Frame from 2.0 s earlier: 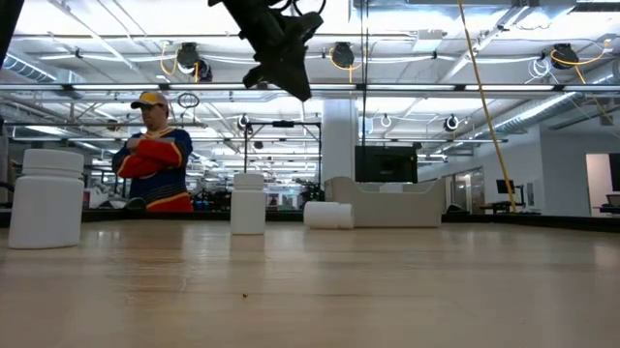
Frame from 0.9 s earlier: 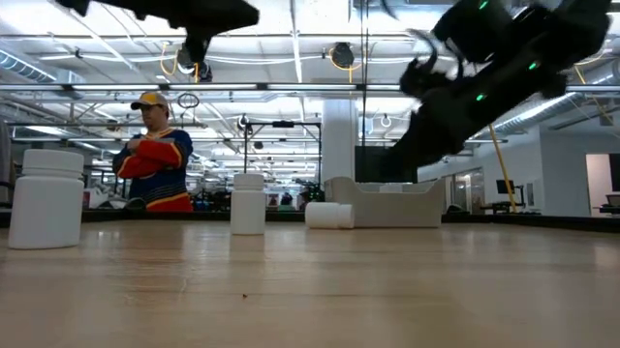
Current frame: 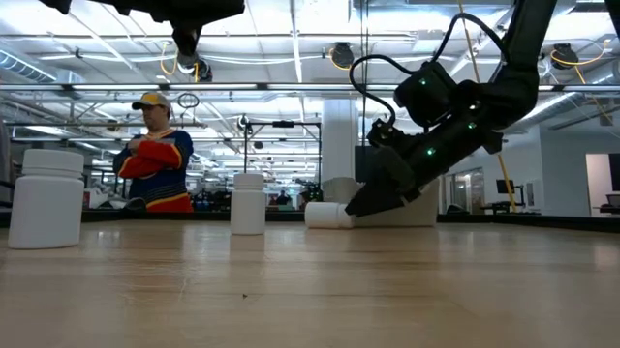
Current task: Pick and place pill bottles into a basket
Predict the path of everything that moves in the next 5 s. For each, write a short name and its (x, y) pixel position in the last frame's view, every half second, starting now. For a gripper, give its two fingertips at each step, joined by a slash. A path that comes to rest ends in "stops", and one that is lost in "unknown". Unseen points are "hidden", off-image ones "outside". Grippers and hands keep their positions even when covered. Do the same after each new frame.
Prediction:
white pill bottle: (329, 216) (327, 216) (322, 216) (311, 216) (298, 216) (296, 216) (301, 216) stops
robot's left gripper: (244, 7)/(243, 2) outside outside (240, 4)/outside outside outside outside outside (221, 1)/outside stops
robot's right gripper: (350, 208)/(359, 211) (348, 204)/(356, 207) (347, 205)/(354, 210) (314, 214)/(336, 216) (305, 217)/(333, 219) (298, 216)/(323, 216) (310, 222)/(337, 222) (316, 227)/(342, 222) (310, 226)/(333, 222) (295, 150)/(307, 149) (301, 151)/(303, 145)

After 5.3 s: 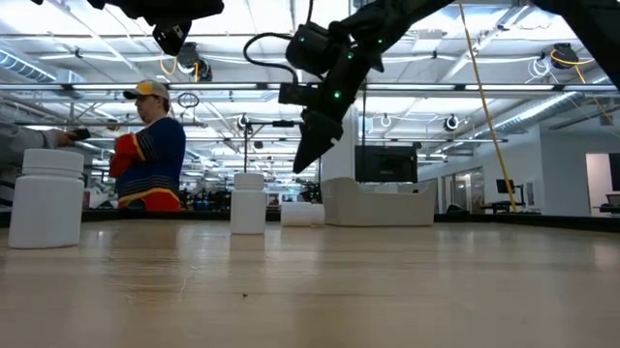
white pill bottle: (303, 215) (304, 215) (303, 215) (296, 214) (305, 195) (326, 163) (350, 128) (345, 116) (327, 113) (317, 108) (313, 106)
robot's left gripper: (222, 6)/(220, 1) (220, 10)/(218, 5) (220, 9)/(218, 4) (220, 10)/(218, 4) (223, 4)/outside (216, 18)/(214, 12) (241, 104)/(240, 100) (274, 99)/(282, 78) (289, 104)/(296, 82) (303, 99)/(310, 77) (304, 99)/(308, 81)
robot's right gripper: (299, 168)/(300, 163) (321, 195)/(317, 188) (323, 214)/(318, 207) (318, 215)/(316, 212) (322, 203)/(319, 198) (339, 156)/(335, 150) (381, 123)/(378, 118) (373, 121)/(369, 115) (341, 123)/(339, 117) (340, 121)/(338, 117) (340, 126)/(338, 121)

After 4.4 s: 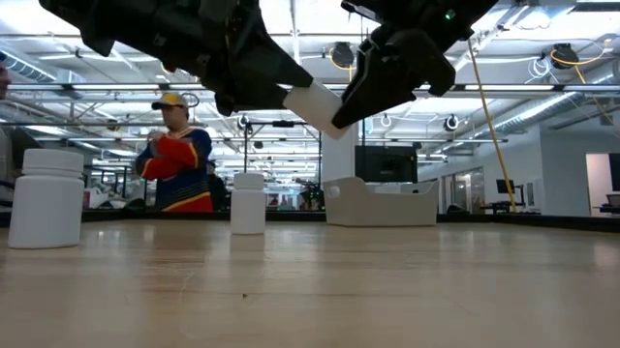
white pill bottle: (318, 108) (314, 106) (310, 105) (308, 104) (310, 103) (315, 100) (319, 89) (326, 70) (328, 63) (329, 59) (329, 56)
robot's left gripper: (301, 101)/(309, 80) (304, 97)/(308, 81) (300, 106)/(306, 81) (299, 107)/(304, 90) (301, 103)/(305, 85) (300, 104)/(304, 86) (305, 94)/(309, 75) (312, 72)/(316, 50) (315, 65)/(318, 42) stops
robot's right gripper: (340, 121)/(338, 116) (340, 126)/(338, 121) (331, 117)/(330, 113) (332, 118)/(331, 114) (336, 121)/(333, 116) (358, 124)/(355, 117) (400, 86)/(395, 96) (432, 59)/(415, 94) (392, 47)/(375, 96) (366, 38)/(347, 89) (360, 38)/(344, 80)

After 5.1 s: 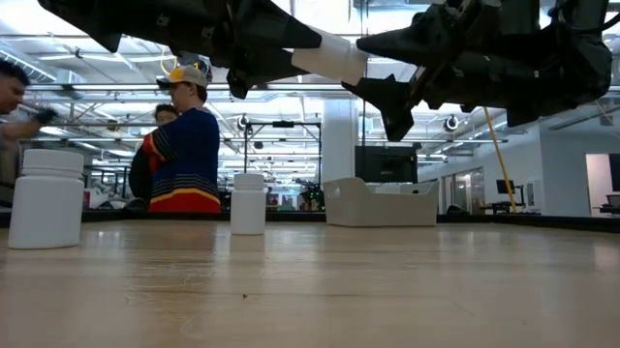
white pill bottle: (329, 55) (334, 50) (350, 63) (366, 79) (361, 81) (352, 107) (387, 134) (401, 152) (418, 168) (422, 182) (416, 193)
robot's left gripper: (315, 65)/(318, 42) (314, 66)/(319, 43) (289, 48)/(295, 25) (269, 85)/(282, 74) stops
robot's right gripper: (359, 44)/(345, 81) (355, 52)/(346, 75) (378, 44)/(369, 66) (383, 70)/(386, 81) (369, 65)/(375, 70) (354, 96)/(360, 97) (393, 121)/(401, 122) (409, 133)/(417, 134) (425, 150)/(431, 150) (426, 164)/(432, 163) (429, 176)/(433, 175)

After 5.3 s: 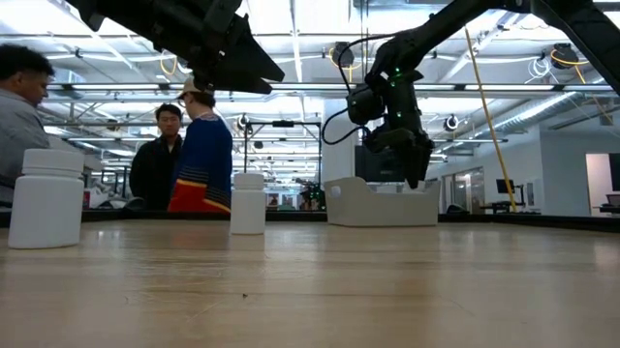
robot's left gripper: (272, 89)/(283, 77) (272, 89)/(283, 77) (271, 90)/(282, 79) (271, 92)/(282, 80) (271, 92)/(282, 80) (270, 93)/(281, 82) (251, 73)/(258, 58) (226, 34)/(230, 15) (224, 37)/(228, 19) (223, 40)/(226, 23) (222, 46)/(226, 28)
robot's right gripper: (422, 180)/(426, 180) (427, 185)/(431, 184) (422, 195)/(427, 194) (414, 190)/(419, 189) (420, 183)/(424, 181) (395, 136)/(400, 136) (316, 95)/(320, 104) (284, 110)/(285, 117) (261, 149)/(266, 154) (243, 145)/(250, 153) (246, 174)/(253, 179)

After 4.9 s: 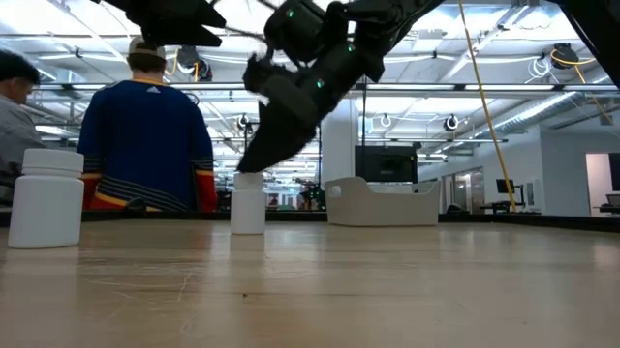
white pill bottle: (248, 204) (248, 204) (248, 204) (250, 201) (284, 157) (322, 105) (336, 128) (344, 170) hidden hidden hidden
robot's right gripper: (243, 163)/(250, 170) (245, 177)/(252, 182) (246, 190)/(252, 193) (247, 184)/(251, 186) (273, 145)/(276, 148) (315, 85)/(319, 88) (328, 121)/(333, 123) (336, 159)/(342, 159) (341, 175)/(346, 176) (346, 180)/(352, 183) (344, 178)/(352, 181)

